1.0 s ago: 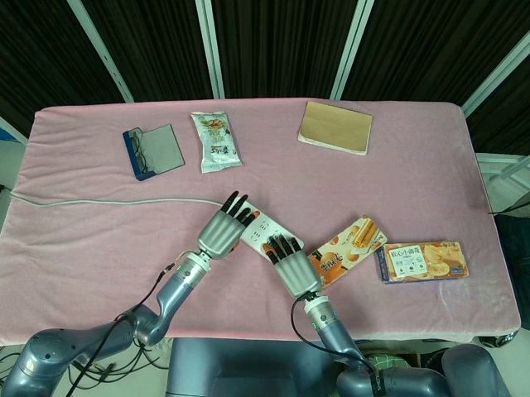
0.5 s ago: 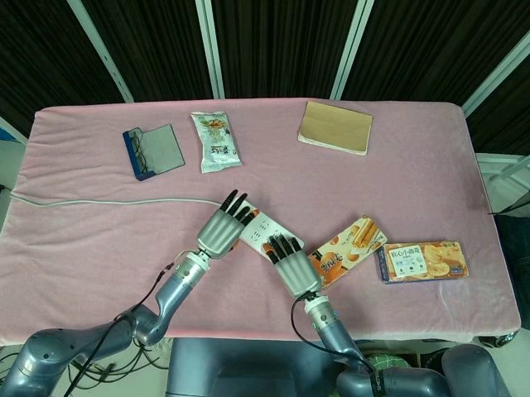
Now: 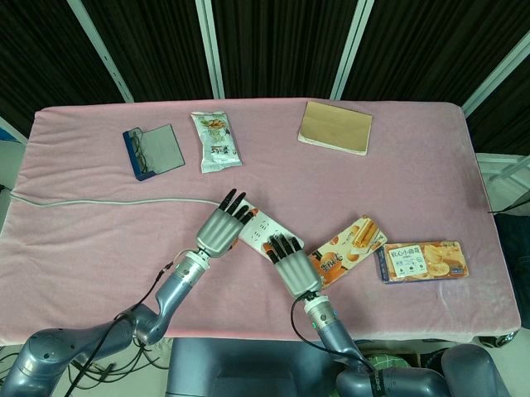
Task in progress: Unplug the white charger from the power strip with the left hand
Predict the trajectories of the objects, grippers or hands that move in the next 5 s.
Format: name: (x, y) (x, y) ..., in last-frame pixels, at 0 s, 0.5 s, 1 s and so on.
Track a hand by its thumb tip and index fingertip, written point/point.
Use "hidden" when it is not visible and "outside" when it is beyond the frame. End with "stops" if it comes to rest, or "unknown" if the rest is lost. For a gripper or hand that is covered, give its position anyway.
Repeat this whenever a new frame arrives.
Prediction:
white charger: hidden hidden hidden hidden hidden hidden hidden (243, 216) (244, 209) (201, 222) hidden
left robot hand: (237, 239)/(256, 211) (237, 238)/(255, 214) (237, 238)/(256, 214) (237, 237)/(256, 214) (237, 237)/(256, 214) (238, 236)/(257, 212) (237, 235)/(254, 210) (238, 231)/(257, 202) (242, 222)/(258, 197) (194, 237)/(211, 213) (181, 248)/(198, 224)
right robot hand: (281, 263)/(264, 244) (282, 262)/(267, 243) (282, 262)/(267, 242) (282, 262)/(267, 242) (282, 262)/(267, 242) (282, 262)/(267, 241) (281, 263)/(265, 243) (281, 263)/(265, 243) (282, 263)/(266, 244) (287, 258)/(269, 232) (320, 244)/(303, 200)

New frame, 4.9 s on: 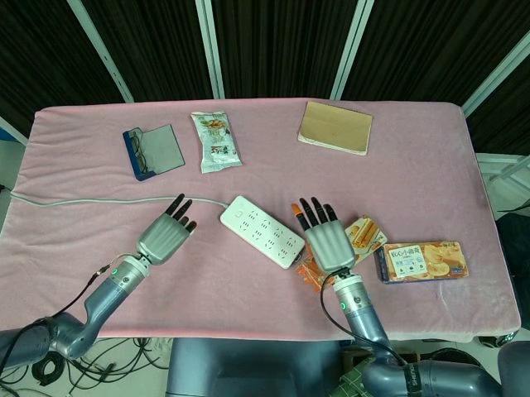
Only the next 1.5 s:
left robot hand: (181, 246)/(195, 225) (181, 255)/(209, 222) (154, 238)/(177, 203) (84, 272)/(95, 215)
right robot hand: (311, 246)/(293, 204) (356, 237)/(344, 183) (422, 221)/(430, 169) (475, 266)/(491, 215)

